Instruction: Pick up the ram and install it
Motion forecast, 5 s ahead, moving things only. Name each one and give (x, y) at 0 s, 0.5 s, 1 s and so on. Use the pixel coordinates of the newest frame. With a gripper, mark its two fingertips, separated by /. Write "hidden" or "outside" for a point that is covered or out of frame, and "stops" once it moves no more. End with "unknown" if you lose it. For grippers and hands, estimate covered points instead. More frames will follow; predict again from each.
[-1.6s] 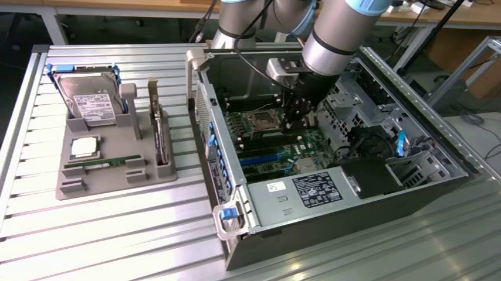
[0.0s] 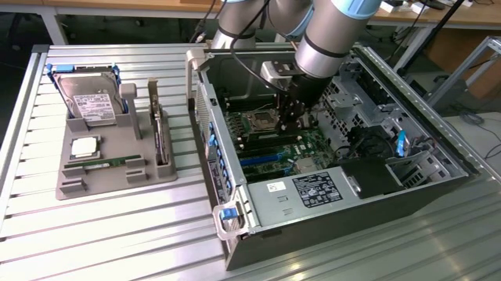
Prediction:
gripper: (279, 131)/(279, 132) (278, 132)/(279, 133) (278, 133)/(278, 134) (277, 134)/(278, 134) (277, 135)/(277, 136) (276, 136)/(277, 137) (276, 135)/(277, 138) (277, 132)/(279, 135) (285, 133)/(285, 133) (302, 129)/(302, 129) (311, 123)/(311, 123)

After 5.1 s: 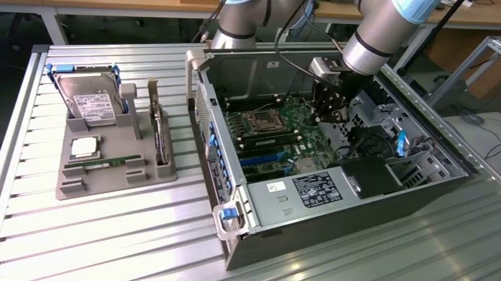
gripper: (313, 123)/(313, 123) (319, 114)/(319, 115) (319, 114)/(319, 115) (306, 118)/(306, 118) (299, 125)/(299, 125) (297, 129)/(297, 129) (296, 132)/(296, 132) (295, 130)/(295, 130) (274, 133)/(274, 133) (257, 136)/(257, 136) (253, 138)/(253, 138)

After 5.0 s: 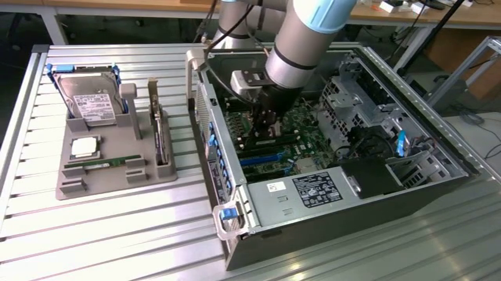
gripper: (253, 138)/(253, 138) (253, 137)/(253, 138) (266, 132)/(266, 132) (286, 129)/(286, 130) (304, 127)/(304, 127) (311, 122)/(311, 122) (316, 115)/(316, 115) stops

